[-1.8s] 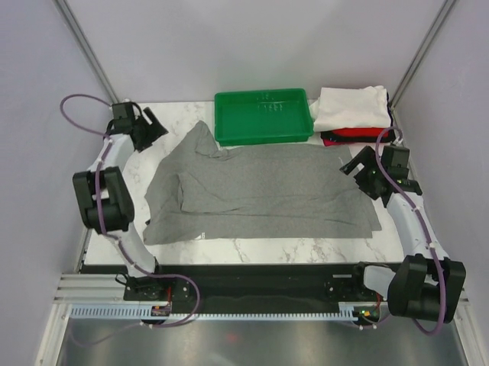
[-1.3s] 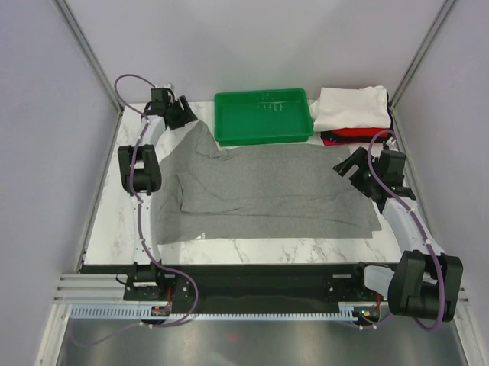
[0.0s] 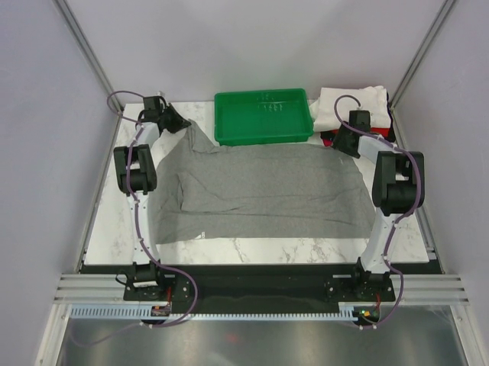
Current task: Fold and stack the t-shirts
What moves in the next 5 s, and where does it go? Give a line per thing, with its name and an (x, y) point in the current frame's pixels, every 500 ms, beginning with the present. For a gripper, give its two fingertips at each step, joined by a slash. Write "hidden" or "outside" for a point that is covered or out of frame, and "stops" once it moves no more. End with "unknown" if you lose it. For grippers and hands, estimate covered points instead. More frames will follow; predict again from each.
grey t-shirt: (257, 191) (257, 191) (257, 191) (257, 191) (259, 196) (259, 201) (260, 206) (259, 208) (259, 208) (259, 209) (254, 205)
robot's left gripper: (191, 124)/(191, 124) (191, 124)/(191, 124) (191, 124)/(191, 124) (184, 130)/(184, 130) (169, 149)/(169, 149) (154, 172)/(154, 172) (140, 187)/(140, 187) (141, 193)/(141, 193) (138, 213)/(145, 191) (163, 194)/(178, 178) (186, 208)/(202, 194)
robot's right gripper: (336, 146)/(350, 153) (342, 147)/(352, 151) (345, 148)/(345, 148) (345, 146)/(345, 146) (349, 147)/(349, 147) (359, 166)/(359, 166) (362, 170)/(362, 170) (363, 179)/(363, 179) (365, 173)/(379, 193) (316, 165)/(335, 176) (303, 183)/(323, 192)

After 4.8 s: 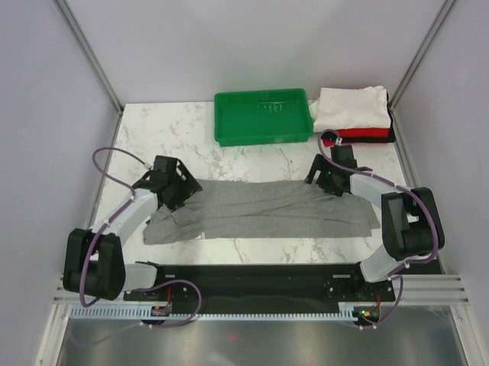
grey t-shirt: (259, 209) (247, 198) (222, 190) (187, 187) (186, 186) (185, 186) (187, 183) (191, 176) stops
robot's left gripper: (184, 202)/(200, 188) (187, 186)/(202, 172) (177, 134)/(189, 122) (168, 113)/(182, 99) (144, 129)/(163, 112) (166, 220)/(185, 204) (176, 229)/(195, 215) (193, 246)/(209, 238) (203, 260)/(216, 254) (202, 253)/(218, 245) (203, 255)/(217, 247)
robot's right gripper: (305, 181)/(325, 190) (286, 198)/(305, 206) (235, 211)/(255, 219) (199, 234)/(219, 235) (222, 233)/(240, 230) (225, 242)/(240, 240) (236, 233)/(236, 233) (252, 215)/(252, 215) stops

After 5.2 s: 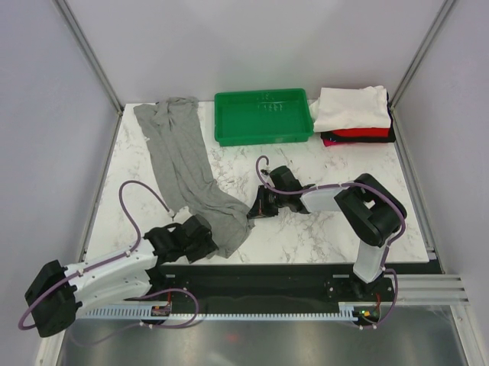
grey t-shirt: (191, 175) (192, 175) (194, 176) (189, 168) (185, 159) stops
robot's left gripper: (205, 253)/(217, 247) (220, 246)/(220, 246) (211, 242)/(211, 242) (195, 236)/(195, 236) (178, 192)/(178, 192) (170, 180)/(170, 180) (170, 185)/(173, 183) (165, 163)/(177, 153) (171, 183)/(179, 177) (199, 185)/(206, 182) (193, 156)/(200, 154)
robot's right gripper: (249, 217)/(249, 217) (248, 218)/(248, 218) (255, 233)/(255, 233) (239, 211)/(239, 211) (224, 168)/(224, 168) (214, 158)/(214, 158) (211, 162)/(218, 162) (217, 145)/(232, 145) (215, 192)/(228, 190) (210, 188)/(221, 187) (210, 193)/(220, 192)

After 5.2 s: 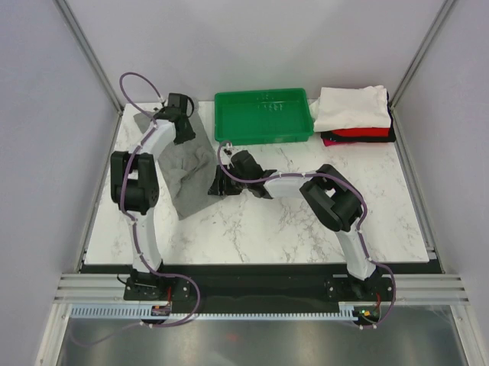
grey t-shirt: (185, 158) (185, 158) (184, 157) (182, 156) (182, 156) (182, 156) (182, 156) (182, 156) (186, 159) (202, 178) (213, 202)
robot's left gripper: (183, 142)/(189, 139) (182, 158)/(191, 155) (184, 181)/(192, 178) (154, 144)/(163, 139) (157, 172)/(173, 161) (165, 221)/(180, 207) (169, 217)/(181, 204) (176, 212)/(185, 203) (185, 211)/(185, 211) (190, 215)/(190, 215) (190, 235)/(190, 235)
robot's right gripper: (210, 193)/(219, 193) (209, 193)/(218, 193) (210, 193)/(219, 193) (209, 193)/(218, 193) (210, 192)/(225, 189) (229, 190)/(243, 189) (220, 193)/(229, 192) (220, 193)/(224, 193) (229, 199)/(229, 199) (246, 217)/(246, 217) (254, 258)/(254, 258)

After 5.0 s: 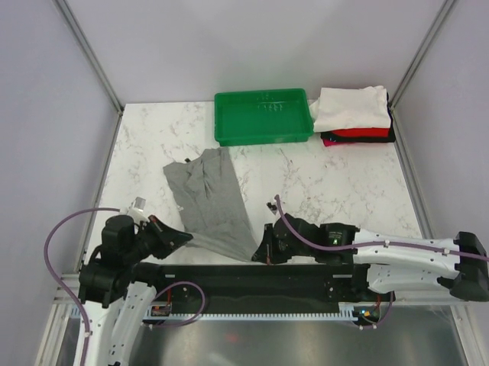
grey t-shirt: (213, 203) (209, 197) (212, 195) (211, 195) (208, 189) (207, 188) (205, 192) (203, 197) (202, 198) (202, 198) (231, 196)
robot's left gripper: (190, 235)/(190, 235) (182, 218)/(182, 218) (185, 194)/(185, 194) (178, 182)/(178, 182) (176, 167)/(176, 167) (160, 164)/(170, 148) (157, 184)/(170, 171) (160, 200)/(174, 188) stops
robot's right gripper: (254, 258)/(254, 258) (247, 200)/(247, 200) (245, 176)/(245, 176) (234, 162)/(234, 162) (228, 153)/(229, 153) (238, 160)/(255, 160) (222, 206)/(237, 204) (213, 219)/(235, 214) (231, 183)/(250, 184) (226, 178)/(234, 179) (247, 186)/(247, 186)

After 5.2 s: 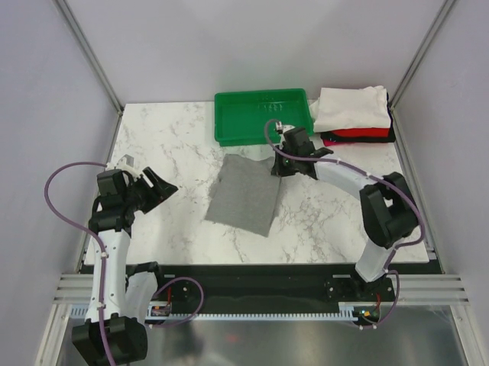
grey t-shirt: (246, 194) (293, 167) (311, 144) (328, 120) (339, 110) (342, 107) stops
robot's left gripper: (163, 197)/(176, 188) (163, 197)/(176, 188) (165, 198)/(177, 189) (165, 198)/(178, 189) (167, 198)/(179, 190) (169, 199)/(181, 191) stops
robot's right gripper: (274, 173)/(274, 173) (308, 136)/(308, 136) (326, 111)/(326, 111) (340, 85)/(340, 85) (358, 76)/(358, 76) (370, 70)/(370, 70) (371, 76)/(371, 76) (368, 76)/(368, 76) (371, 76)/(394, 81) (415, 29)/(442, 51) (350, 152)/(373, 166)

